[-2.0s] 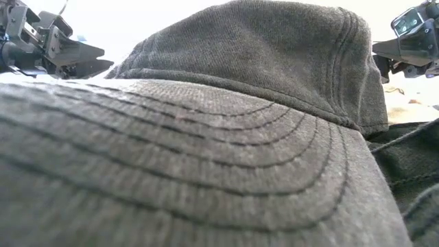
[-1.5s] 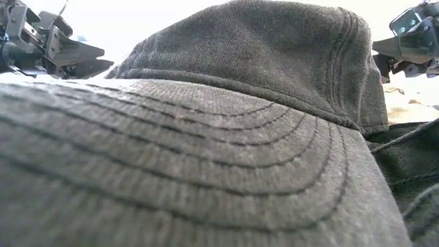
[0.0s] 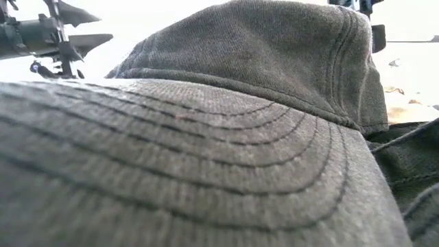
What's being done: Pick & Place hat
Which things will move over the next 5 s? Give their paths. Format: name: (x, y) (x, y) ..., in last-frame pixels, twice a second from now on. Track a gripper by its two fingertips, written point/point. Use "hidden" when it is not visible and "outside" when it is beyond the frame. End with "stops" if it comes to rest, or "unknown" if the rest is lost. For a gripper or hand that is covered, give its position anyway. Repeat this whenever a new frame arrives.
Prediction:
robot's left gripper: (113, 44)/(111, 28) (95, 26)/(94, 4) (22, 50)/(0, 31) outside outside outside outside (181, 45)/(181, 45) (179, 84)/(181, 81) (172, 38)/(181, 20) (53, 37)/(55, 20)
robot's right gripper: (305, 3)/(311, 27) outside/(247, 2) (249, 5)/(257, 29) (266, 18)/(271, 38) (274, 31)/(276, 48) (284, 11)/(284, 30) (279, 1)/(280, 14) outside/(288, 5) outside/(290, 4) outside/(290, 8) (293, 8)/(293, 19)

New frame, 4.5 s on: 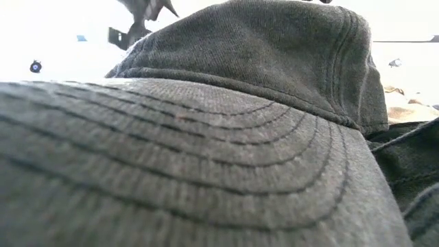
charcoal baseball cap: (206, 123) (206, 123) (206, 123) (206, 123) (206, 123) (206, 122) (205, 123) (203, 126) (200, 129) stops
dark gray baseball cap: (398, 189) (398, 189) (398, 189) (398, 189) (398, 189) (398, 189) (396, 188) (393, 187) (390, 186) stops
tan baseball cap: hidden hidden hidden hidden hidden hidden (76, 35) (121, 27) (165, 19) (185, 19) (178, 30)
tan baseball cap: (388, 123) (388, 123) (388, 123) (388, 123) (388, 123) (388, 123) (386, 124) (383, 127) (379, 129) stops
robot's left gripper: (172, 38)/(181, 20) (53, 37)/(55, 20) outside outside outside outside outside outside (168, 19)/(168, 19) outside (168, 11)/(168, 11)
robot's right gripper: outside/(290, 8) (293, 8)/(293, 19) (294, 15)/(295, 26) (294, 15)/(296, 27) (294, 16)/(296, 27) (294, 16)/(296, 27) (291, 21)/(293, 31) (287, 18)/(290, 29) (286, 17)/(289, 28) (283, 14)/(287, 26) outside

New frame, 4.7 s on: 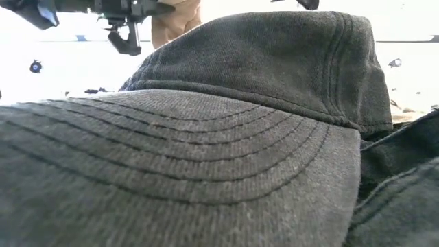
tan baseball cap: (178, 24) (178, 34) (174, 43) (169, 52) (170, 52) (172, 49) (175, 47) (175, 55) (175, 64) (175, 69) hidden
robot's left gripper: (170, 7)/(170, 7) (173, 22)/(173, 22) (166, 38)/(166, 38) (159, 44)/(159, 44) (164, 41)/(164, 41) (165, 40)/(165, 40) (169, 33)/(168, 30) (168, 21)/(167, 10) outside (126, 28)/(129, 27) (135, 72)/(138, 71)
robot's right gripper: outside/(266, 0) outside outside/(220, 12) (223, 1)/(233, 13) outside/(216, 5) outside/(213, 12) (204, 15)/(204, 16) (218, 8)/(218, 8) (209, 37)/(209, 37) (196, 53)/(197, 55) (173, 85)/(175, 86)

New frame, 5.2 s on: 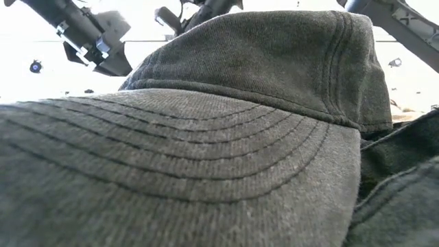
charcoal baseball cap: (199, 130) (199, 130) (199, 130) (199, 130) (199, 130) (183, 133) (156, 123) (127, 93) (130, 113) (137, 134) (135, 133)
dark gray baseball cap: (388, 185) (388, 185) (388, 185) (388, 185) (388, 185) (372, 183) (319, 179) (226, 177) (237, 165) (261, 168) (262, 168)
tan baseball cap: (377, 130) (377, 130) (377, 130) (377, 130) (377, 130) (364, 131) (350, 132) hidden hidden (288, 144) hidden
robot's left gripper: (132, 82)/(135, 81) (136, 82)/(139, 80) (145, 42)/(147, 39) outside outside (118, 30)/(113, 14) (183, 137)/(184, 131) (60, 167)/(64, 163) (125, 154)/(136, 145) (201, 134)/(209, 125) (202, 131)/(211, 122)
robot's right gripper: (170, 73)/(172, 74) (170, 68)/(180, 76) (212, 39)/(222, 46) (264, 45)/(271, 55) (345, 38)/(344, 60) (401, 26)/(400, 81) (247, 84)/(267, 103) (229, 43)/(246, 66) outside/(365, 25) outside outside/(430, 68)

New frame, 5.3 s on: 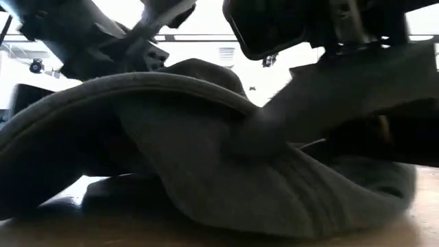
charcoal baseball cap: (134, 132) (106, 86) (165, 110) (152, 58) (195, 9) (252, 33) (271, 83) (279, 106) (282, 119) (283, 123) (283, 123)
dark gray baseball cap: (262, 168) (244, 168) (290, 173) (282, 164) (270, 159) (274, 161) stops
tan baseball cap: hidden (274, 145) hidden (251, 152) stops
clear plastic bin: hidden hidden hidden (265, 126) (265, 126) (265, 126) (265, 126) (273, 125) stops
robot's left gripper: (173, 140)/(183, 129) (103, 136)/(117, 120) (133, 111)/(146, 95) outside outside outside outside outside outside outside outside
robot's right gripper: (155, 10)/(223, 124) outside/(179, 58) (181, 26)/(208, 68) outside outside (282, 8)/(282, 8) (286, 69)/(286, 69) (294, 101)/(294, 101) (293, 89)/(285, 87) (305, 35)/(303, 40) (335, 13)/(331, 38)

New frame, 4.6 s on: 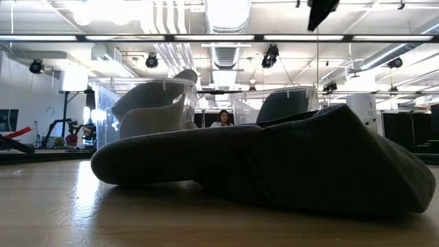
dark gray baseball cap: (274, 161) (274, 161) (276, 161) (274, 167) (280, 120) (285, 73) (259, 24) (227, 1) (230, 0) (236, 0) (229, 0)
robot's left gripper: outside outside (151, 116)/(155, 112) (156, 131)/(156, 130) (146, 167)/(145, 165) (168, 107)/(168, 106) (179, 5)/(179, 5) outside outside outside outside
robot's right gripper: (312, 21)/(311, 31) (322, 15)/(320, 45) (300, 130)/(306, 153) (320, 176)/(320, 192) (298, 175)/(304, 188) (271, 103)/(280, 129) outside outside outside outside outside

